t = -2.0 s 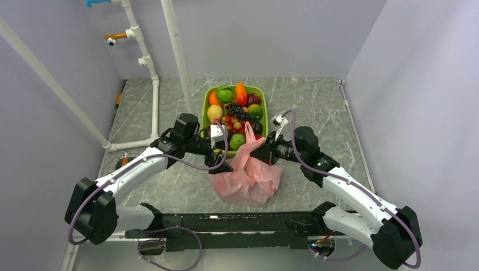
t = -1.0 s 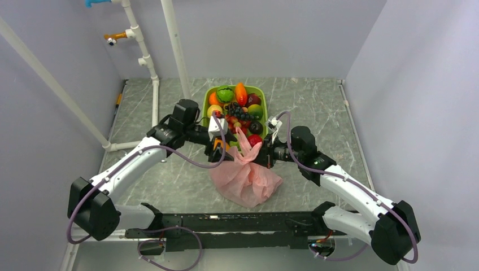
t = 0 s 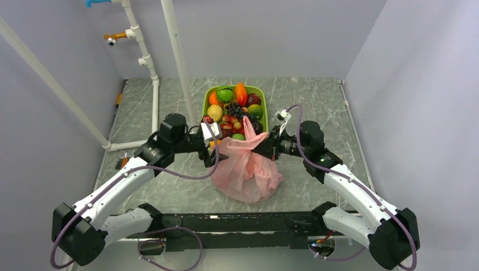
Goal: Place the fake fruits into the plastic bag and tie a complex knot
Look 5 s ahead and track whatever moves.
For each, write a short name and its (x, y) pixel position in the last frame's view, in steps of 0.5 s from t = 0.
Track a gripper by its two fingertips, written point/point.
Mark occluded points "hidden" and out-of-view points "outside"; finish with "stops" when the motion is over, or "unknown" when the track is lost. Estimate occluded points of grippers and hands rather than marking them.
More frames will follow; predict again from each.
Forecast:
pink plastic bag: (245, 167) (245, 167) (244, 172) (244, 173) (244, 175) (244, 175) (243, 175) (243, 175) (243, 174) (244, 177) (245, 180)
robot's left gripper: (222, 135)/(228, 156) (214, 146)/(218, 165) (241, 135)/(242, 157) (246, 147)/(246, 149) (247, 152)/(247, 152) (245, 151)/(245, 156) (227, 106)/(230, 124) (237, 121)/(236, 134) (239, 128)/(239, 128) (246, 168)/(246, 168) (240, 164)/(240, 164)
robot's right gripper: (251, 149)/(251, 148) (251, 151)/(251, 151) (250, 153)/(250, 153) (249, 158)/(252, 153) (248, 166)/(254, 155) (249, 160)/(249, 160) (248, 162)/(248, 161) (248, 163)/(248, 162) (248, 162)/(248, 161) (247, 155)/(247, 155) (249, 156)/(249, 156)

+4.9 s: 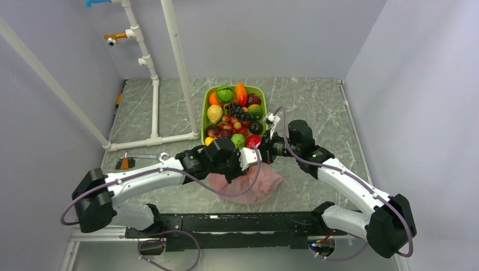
pink plastic bag: (245, 180) (244, 177) (244, 177) (245, 178) (245, 178) (241, 182) (238, 185) stops
robot's left gripper: (246, 172)/(246, 172) (237, 159)/(237, 159) (246, 160)/(246, 160) (247, 163)/(247, 163) (248, 164)/(248, 164) (247, 166)/(247, 166) (244, 174)/(244, 174) stops
robot's right gripper: (248, 155)/(248, 154) (244, 159)/(244, 159) (239, 164)/(239, 164) (234, 173)/(237, 161) (259, 151)/(263, 144) (238, 179)/(242, 169) (234, 172)/(239, 162) (247, 172)/(248, 169) (239, 172)/(241, 168) (242, 174)/(243, 170) (242, 174)/(242, 172)

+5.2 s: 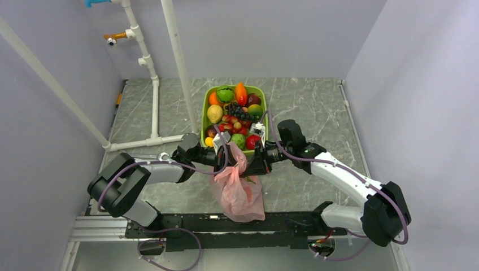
pink plastic bag: (237, 186) (238, 185) (239, 185) (238, 184) (237, 184) (237, 183) (238, 183) (239, 183) (230, 176) (227, 176) (231, 179)
robot's left gripper: (245, 175)/(245, 175) (240, 168)/(238, 176) (229, 162)/(227, 185) (218, 164)/(218, 164) (207, 166)/(207, 166) (211, 166)/(211, 166) (209, 164)/(211, 171) (213, 171)/(213, 177) (199, 161)/(199, 161) (194, 163)/(194, 163) (193, 155)/(193, 155)
robot's right gripper: (243, 174)/(243, 172) (245, 172)/(245, 171) (245, 171)/(246, 170) (250, 170)/(250, 170) (264, 165)/(265, 164) (251, 173)/(254, 159) (249, 172)/(249, 171) (249, 171)/(249, 170) (262, 164)/(262, 164) (277, 177)/(277, 176) (284, 173)/(284, 172)

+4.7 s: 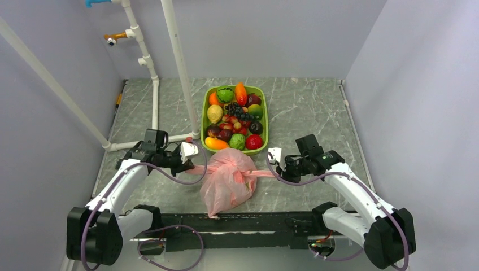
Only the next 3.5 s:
robot's left gripper: (193, 167)/(193, 167) (193, 159)/(193, 159) (197, 156)/(197, 172) (194, 166)/(194, 166) (191, 151)/(191, 151) (190, 159)/(190, 159) (180, 132)/(189, 152) (151, 110)/(170, 120)
robot's right gripper: (280, 180)/(280, 179) (286, 174)/(286, 173) (276, 184)/(277, 164) (270, 178)/(270, 178) (277, 174)/(277, 174) (273, 178)/(273, 177) (277, 176)/(281, 154) (304, 126)/(320, 120)

